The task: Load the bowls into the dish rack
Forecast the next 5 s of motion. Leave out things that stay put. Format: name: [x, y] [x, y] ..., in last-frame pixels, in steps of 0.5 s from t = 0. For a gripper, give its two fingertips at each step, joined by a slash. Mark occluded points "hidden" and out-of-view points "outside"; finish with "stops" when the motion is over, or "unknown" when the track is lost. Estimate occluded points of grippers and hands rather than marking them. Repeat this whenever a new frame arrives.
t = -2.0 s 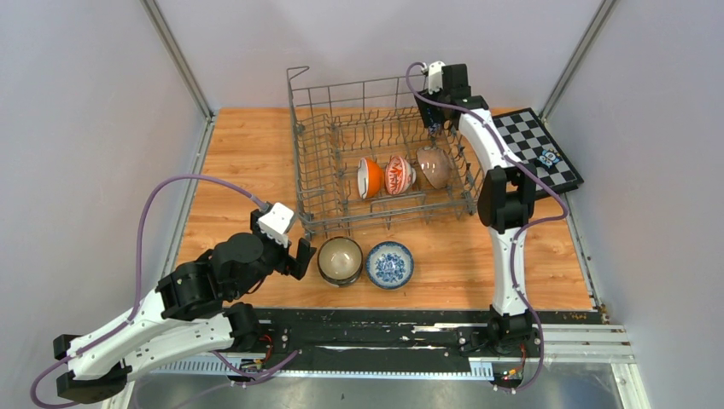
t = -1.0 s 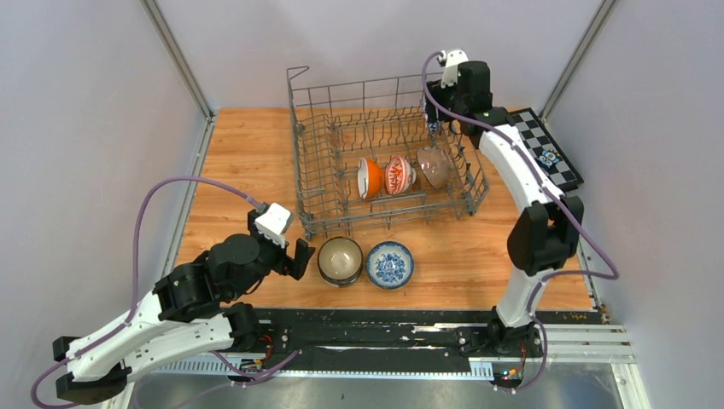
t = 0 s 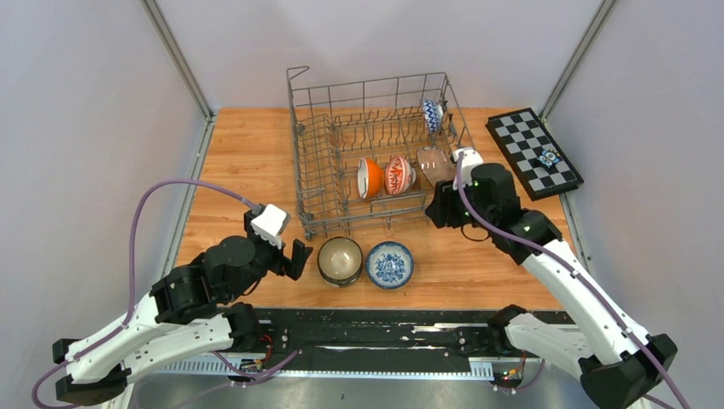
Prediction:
blue and white floral bowl: [389, 266] [389, 266] [389, 266] [389, 266] [390, 266] [384, 266] [368, 272] [361, 273] [355, 274] [355, 275] [355, 260]
robot's left gripper: [281, 228]/[312, 246] [281, 227]/[311, 246] [281, 227]/[311, 246] [281, 228]/[311, 246] [283, 229]/[314, 247] [310, 238]/[337, 256] [326, 248]/[348, 262] [334, 256]/[346, 264] [343, 263]/[343, 263] [343, 262]/[343, 262] [345, 250]/[345, 250]
robot's right gripper: [426, 210]/[441, 206] [411, 251]/[424, 245] [403, 257]/[415, 252] [408, 257]/[408, 256] [410, 255]/[410, 255] [403, 250]/[403, 250] [386, 254]/[386, 254] [377, 256]/[377, 256] [373, 255]/[373, 255] [373, 258]/[386, 247] [374, 267]/[402, 242]

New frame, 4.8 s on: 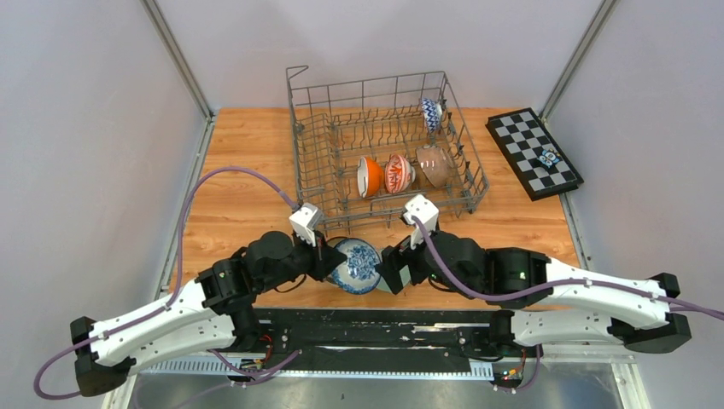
blue and white floral bowl: [356, 266] [353, 248] [352, 243] [351, 242] [350, 240] [349, 240] [350, 237] [352, 235] [360, 214] [381, 167] hidden
robot's left gripper: [345, 254]/[345, 254] [345, 236]/[345, 237] [347, 233]/[347, 233] [347, 232]/[348, 232] [347, 232]/[347, 232] [347, 231]/[347, 231] [346, 229]/[347, 230] [342, 230]/[347, 234] [324, 219]/[340, 227] [284, 211]/[311, 221] [266, 220]/[299, 233]
robot's right gripper: [375, 266]/[404, 242] [366, 271]/[391, 245] [358, 268]/[380, 242] [352, 267]/[373, 241] [350, 264]/[370, 238] [350, 260]/[365, 240] [350, 257]/[365, 238] [353, 254]/[369, 235] [354, 238]/[374, 219] [369, 186]/[394, 172] [383, 135]/[409, 125]

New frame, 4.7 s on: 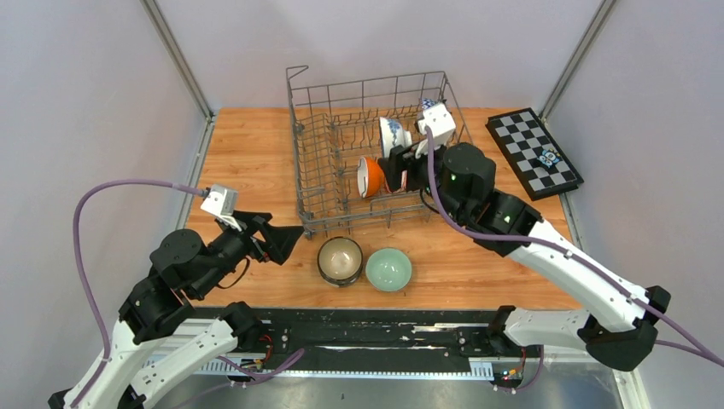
blue and white floral bowl: [395, 138] hidden hidden hidden hidden hidden hidden [404, 118] stops
robot's left gripper: [272, 214]/[302, 225] [269, 223]/[301, 239] [280, 228]/[310, 247] [283, 227]/[314, 243] [278, 229]/[309, 244] stops
robot's right gripper: [380, 159]/[406, 147] [390, 120]/[416, 111] [400, 110]/[423, 102] [400, 100]/[420, 92] [397, 107]/[416, 96] [396, 111]/[414, 100] [395, 112]/[412, 101] [395, 124]/[412, 113] [395, 126]/[413, 118] [397, 113]/[421, 105] [405, 114]/[428, 107]

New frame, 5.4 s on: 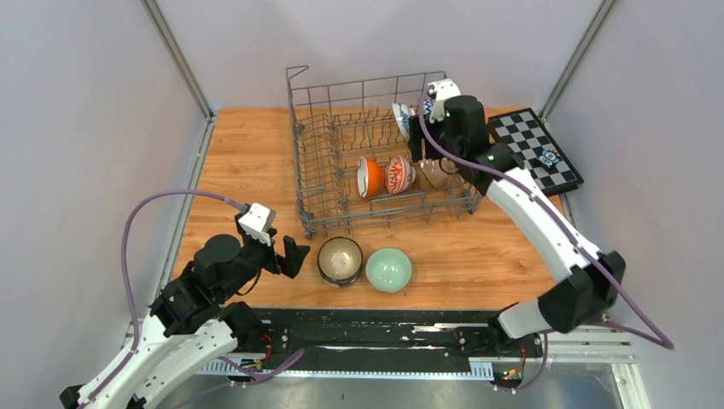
robot's left gripper: [277, 230]/[309, 245] [277, 230]/[308, 245] [277, 230]/[309, 246] [278, 230]/[309, 246] [290, 231]/[319, 249] [313, 242]/[335, 261] [342, 260]/[362, 282] [352, 264]/[376, 279] [357, 264]/[372, 270] [366, 267]/[367, 268] [362, 266]/[363, 266]
robot's right gripper: [409, 143]/[434, 137] [421, 202]/[443, 196] [415, 256]/[434, 252] [402, 264]/[419, 262] [399, 269]/[410, 268] [409, 271]/[409, 271] [416, 267]/[416, 267] [412, 263]/[412, 263] [408, 264]/[408, 264] [402, 262]/[402, 262] [396, 261]/[405, 255]

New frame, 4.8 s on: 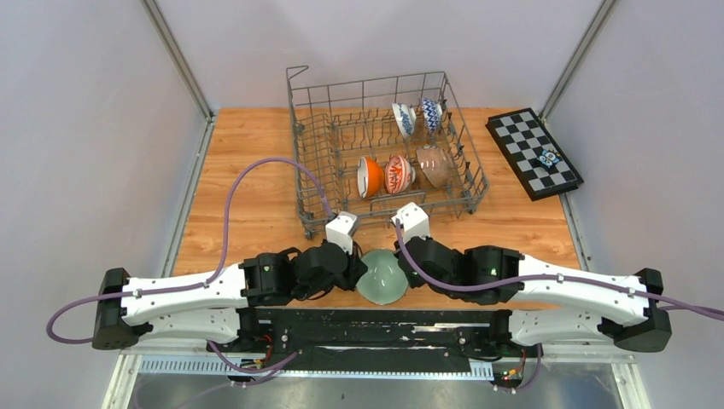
pale green bowl: [381, 277] [367, 271] [361, 258] [361, 250] [361, 250] [360, 250] [361, 249] [361, 250] [361, 250] [364, 240] [371, 214]
robot's left gripper: [365, 266]/[366, 266] [352, 259]/[353, 260] [351, 249]/[352, 249] [352, 242]/[352, 242] [353, 241]/[353, 241] [352, 240]/[352, 240] [354, 238]/[354, 239] [355, 237]/[355, 237] [352, 234]/[356, 238] [344, 228]/[354, 234] [321, 217]/[341, 221]
robot's right gripper: [400, 262]/[402, 261] [391, 263]/[414, 246] [374, 269]/[400, 247] [366, 270]/[390, 251] [360, 266]/[381, 246] [358, 265]/[376, 245] [356, 266]/[374, 247] [358, 262]/[374, 246] [357, 263]/[374, 246] [359, 256]/[377, 238] [361, 239]/[382, 221]

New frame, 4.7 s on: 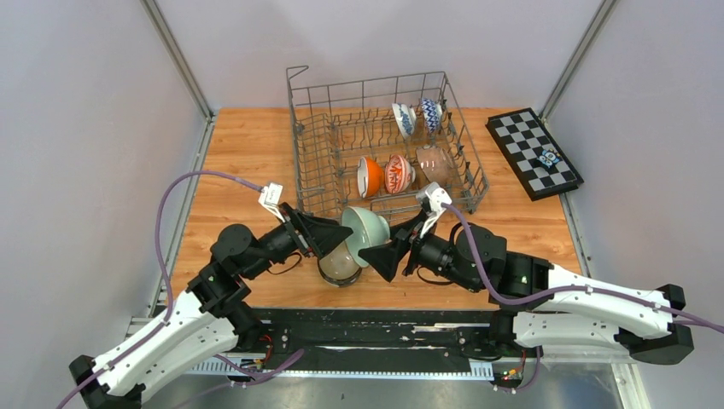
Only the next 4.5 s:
pale green bowl: [365, 235] [377, 195] [387, 152] [391, 120] hidden hidden hidden hidden hidden hidden
robot's left gripper: [337, 221]/[351, 227] [298, 208]/[323, 213] [271, 215]/[303, 226] [270, 229]/[303, 242] stops
robot's right gripper: [360, 250]/[379, 232] [363, 221]/[386, 205] [374, 164]/[400, 154] [376, 126]/[402, 118] [370, 113]/[394, 104] [372, 115]/[394, 104] [373, 114]/[394, 103] [370, 114]/[391, 103] stops

